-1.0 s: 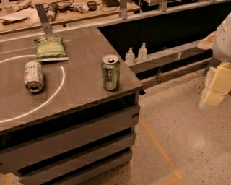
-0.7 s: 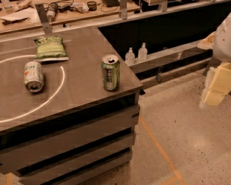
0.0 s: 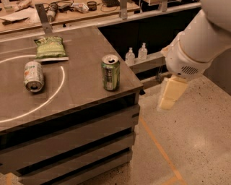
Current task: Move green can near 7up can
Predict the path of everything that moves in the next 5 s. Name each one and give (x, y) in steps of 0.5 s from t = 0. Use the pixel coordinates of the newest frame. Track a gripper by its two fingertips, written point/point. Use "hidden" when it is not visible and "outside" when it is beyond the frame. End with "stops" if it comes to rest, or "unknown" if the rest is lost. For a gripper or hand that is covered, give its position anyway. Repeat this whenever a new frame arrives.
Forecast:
green soda can: (110, 73) (110, 73) (110, 73) (110, 73) (110, 73) (110, 73) (110, 73) (110, 73) (107, 73) (97, 70) (85, 69)
robot gripper: (162, 109)/(162, 52) (128, 102)/(132, 50) (121, 97)/(127, 48) (128, 95)/(136, 47) (135, 93)/(144, 46) (128, 90)/(137, 45) (118, 87)/(126, 47) (108, 83)/(115, 51) (101, 76)/(106, 59) (92, 72)/(96, 55) (80, 71)/(83, 54)

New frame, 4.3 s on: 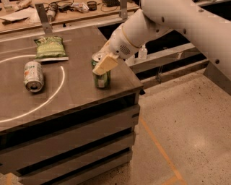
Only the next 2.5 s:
green soda can: (101, 70) (89, 69) (77, 68) (67, 68) (59, 69) (54, 69)
robot gripper: (96, 73)/(100, 55) (84, 71)/(87, 54) (72, 70)/(75, 53) (62, 69)/(64, 53) (54, 71)/(56, 54) (48, 72)/(50, 55)

